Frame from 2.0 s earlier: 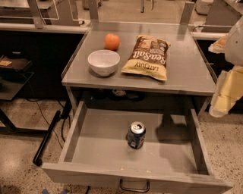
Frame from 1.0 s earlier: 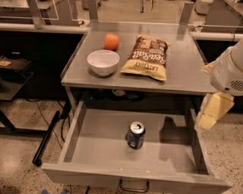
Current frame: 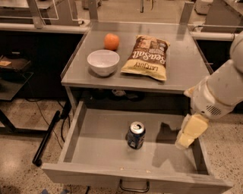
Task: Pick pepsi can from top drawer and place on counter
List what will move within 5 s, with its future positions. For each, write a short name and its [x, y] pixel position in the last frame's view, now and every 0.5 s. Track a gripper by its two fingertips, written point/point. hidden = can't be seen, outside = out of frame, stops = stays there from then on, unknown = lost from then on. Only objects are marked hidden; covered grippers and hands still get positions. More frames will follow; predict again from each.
robot gripper with yellow fingers: [180, 146]/[185, 93] [174, 148]/[180, 98] [170, 147]/[179, 100] [164, 143]/[173, 99] [157, 143]/[167, 102] [151, 145]/[161, 105] [144, 148]/[156, 109] [143, 150]/[156, 112] [137, 157]/[152, 119] [133, 155]/[150, 119] [134, 156]/[151, 121]

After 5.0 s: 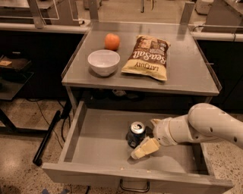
blue pepsi can: [136, 135] [136, 135] [136, 135] [136, 135] [136, 135] [136, 133] [137, 129] [138, 128] [144, 124] [160, 116] [167, 106]
robot gripper with yellow fingers: [134, 156]/[151, 121] [132, 154]/[150, 119] [131, 150]/[150, 117] [131, 149]/[151, 118] [130, 147]/[151, 117] [131, 142]/[146, 121] [134, 135]/[145, 123] [135, 135]/[146, 122] [141, 131]/[151, 119] [156, 123]/[168, 112] [162, 113]/[174, 102]

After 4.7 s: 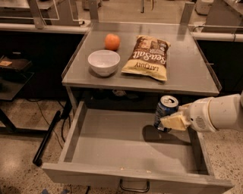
blue pepsi can: [166, 114] [167, 102] [169, 91] [181, 72] [190, 63] [181, 66] [181, 64] [184, 62] [192, 61] [195, 62] [196, 63]
robot gripper with yellow fingers: [161, 121]/[173, 110] [163, 109]/[174, 98] [164, 97]/[175, 87] [175, 78]/[186, 68] [183, 70]/[194, 60] [175, 70]/[186, 62] [175, 69]/[185, 60] [179, 66]/[189, 58] [186, 65]/[196, 56] [189, 66]/[198, 58] [189, 67]/[199, 58]

